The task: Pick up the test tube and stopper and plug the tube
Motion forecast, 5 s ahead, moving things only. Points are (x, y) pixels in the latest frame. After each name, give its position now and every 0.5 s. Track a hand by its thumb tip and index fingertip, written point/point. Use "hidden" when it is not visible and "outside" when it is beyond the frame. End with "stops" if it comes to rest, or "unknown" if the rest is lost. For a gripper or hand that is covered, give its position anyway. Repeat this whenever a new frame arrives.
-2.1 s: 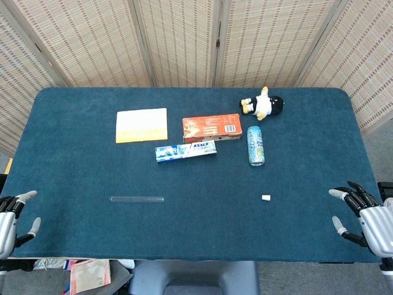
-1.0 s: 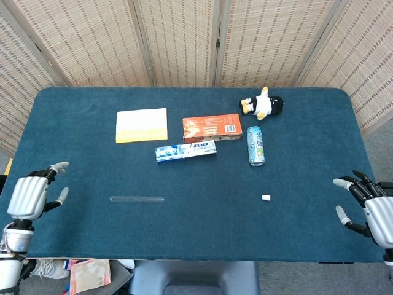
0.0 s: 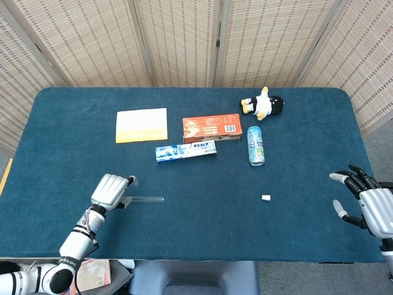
clear test tube: (137, 199) (137, 199) (137, 199) (136, 200) (134, 199) (128, 194) (117, 191) (114, 193) (115, 197) (115, 200) (115, 201)
left robot hand: (131, 198)/(136, 184) (139, 205)/(143, 194) (141, 203)/(143, 195) (141, 204)/(142, 197) (138, 203)/(139, 196) (133, 198)/(134, 192) (123, 195)/(124, 188) (119, 198)/(121, 190) (120, 202)/(121, 194) (121, 204)/(122, 197) (121, 206)/(122, 198)
right robot hand: (335, 200)/(330, 176) (337, 202)/(332, 176) (340, 202)/(335, 176) (341, 202)/(336, 176) (340, 202)/(335, 176) (340, 202)/(334, 177) (322, 201)/(311, 182) (300, 201)/(286, 191) (290, 202)/(276, 196) (285, 202)/(273, 197) (279, 200)/(267, 195)

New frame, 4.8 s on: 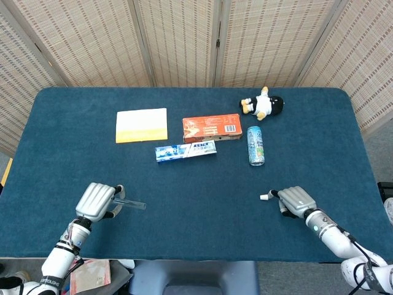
white stopper: (264, 197) (260, 197) (260, 197) (260, 197) (260, 197) (260, 197) (260, 197) (260, 197) (260, 197) (259, 194) (257, 186)
left robot hand: (121, 205)/(122, 198) (120, 206)/(122, 199) (119, 205)/(121, 198) (120, 206)/(121, 199) (120, 208)/(121, 201) (120, 209)/(121, 202) (119, 210)/(121, 203) (119, 210)/(120, 203) (118, 210)/(118, 203) (118, 206)/(118, 199) (123, 197)/(124, 191)
right robot hand: (281, 202)/(269, 197) (276, 199)/(263, 194) (278, 195)/(266, 184) (277, 195)/(268, 172) (270, 197)/(262, 180) (264, 201)/(259, 189) (264, 201)/(259, 191) (263, 200)/(258, 192) (262, 200)/(258, 192) (261, 198)/(257, 190) (259, 190)/(255, 182)

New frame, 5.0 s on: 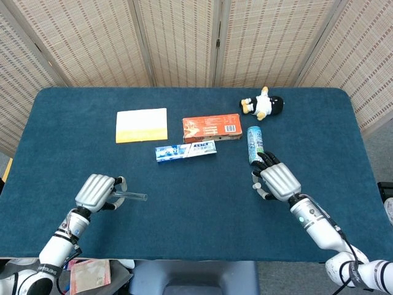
clear test tube: (116, 194) (134, 181) (149, 183) (156, 186) (156, 186) (157, 187) (157, 186) (157, 186) (155, 185) (150, 185) (154, 185)
white stopper: (257, 186) (234, 176) (208, 180) (196, 183) (189, 184) (188, 183) (186, 184) (185, 184) (186, 184) (180, 187) (183, 190)
left robot hand: (123, 197)/(124, 191) (143, 185)/(144, 177) (158, 187)/(158, 178) (165, 190)/(166, 182) (165, 190)/(166, 182) (167, 191)/(167, 182) (167, 190)/(167, 182) (166, 190)/(167, 182) (163, 190)/(164, 181) (155, 189)/(156, 181) (158, 189)/(160, 182)
right robot hand: (259, 190)/(255, 182) (237, 181)/(234, 172) (211, 184)/(207, 175) (199, 187)/(195, 178) (192, 189)/(188, 179) (191, 188)/(186, 179) (189, 189)/(185, 179) (187, 189)/(183, 179) (190, 193)/(183, 180) (206, 190)/(192, 164) (232, 183)/(219, 152)

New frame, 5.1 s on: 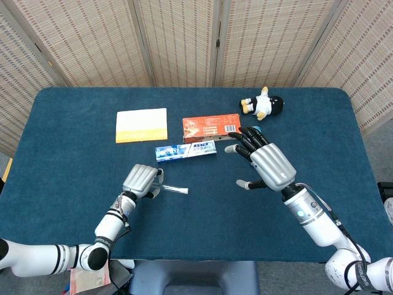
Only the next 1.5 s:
clear test tube: (155, 186) (163, 188) stops
white stopper: (184, 191) (190, 195) stops
left robot hand: (159, 189)/(161, 183) (167, 193)/(169, 185) (158, 192)/(162, 180) (142, 189)/(147, 173)
right robot hand: (237, 182)/(225, 150) (244, 181)/(233, 147) (257, 179)/(248, 145) (274, 176)/(266, 146)

